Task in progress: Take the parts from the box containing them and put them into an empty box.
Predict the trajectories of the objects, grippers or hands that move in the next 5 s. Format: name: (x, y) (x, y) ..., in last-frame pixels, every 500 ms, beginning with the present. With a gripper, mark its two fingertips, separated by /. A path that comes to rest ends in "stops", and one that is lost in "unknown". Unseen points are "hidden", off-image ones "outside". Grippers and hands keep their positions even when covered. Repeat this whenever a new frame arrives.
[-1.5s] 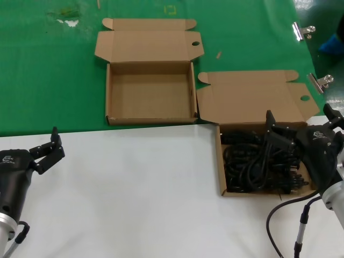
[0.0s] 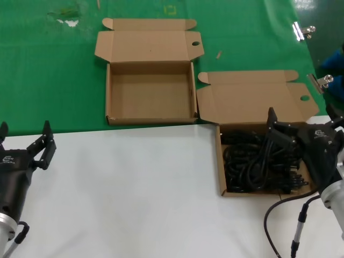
robot's left gripper: (3, 124)/(46, 124) (16, 121)/(35, 121) (23, 120)/(29, 120) stops
robot's right gripper: (272, 111)/(327, 106) (269, 110)/(325, 102) (253, 101)/(305, 69) (245, 98)/(278, 40) (254, 101)/(255, 36) (276, 125)/(249, 77) (284, 156)/(248, 119) (280, 167)/(244, 131) (281, 178)/(246, 143) (284, 177)/(251, 145) (281, 175)/(256, 151)

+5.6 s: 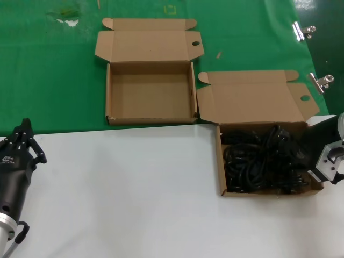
bundled black power cord: (264, 157) (264, 154) (268, 141) (243, 113) (209, 94) (172, 85) (154, 85) (151, 92) (153, 97) (155, 101) (155, 101)
robot's right gripper: (273, 168)/(261, 157) (269, 162)/(265, 158) (273, 143)/(270, 139) (251, 113)/(249, 108) (207, 98)/(205, 94) (169, 89)/(166, 85) (153, 87)/(150, 83) (150, 96)/(148, 92) (154, 89)/(151, 84) (157, 93)/(148, 77) (168, 92)/(153, 63)

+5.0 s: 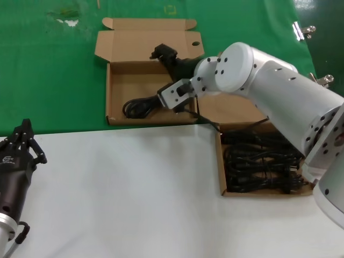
robot's left gripper: (24, 120)/(28, 120) (24, 120)/(28, 120) (24, 120)/(28, 120) (22, 120)/(31, 120) (13, 121)/(41, 121) (4, 124)/(50, 124) outside/(57, 127) stops
robot's right gripper: (168, 92)/(153, 63) (183, 78)/(165, 37) (190, 60)/(175, 14) (173, 80)/(165, 33) (152, 106)/(161, 59) (154, 116)/(182, 75) (182, 117)/(223, 88) (229, 115)/(280, 100) (252, 114)/(305, 105) stops

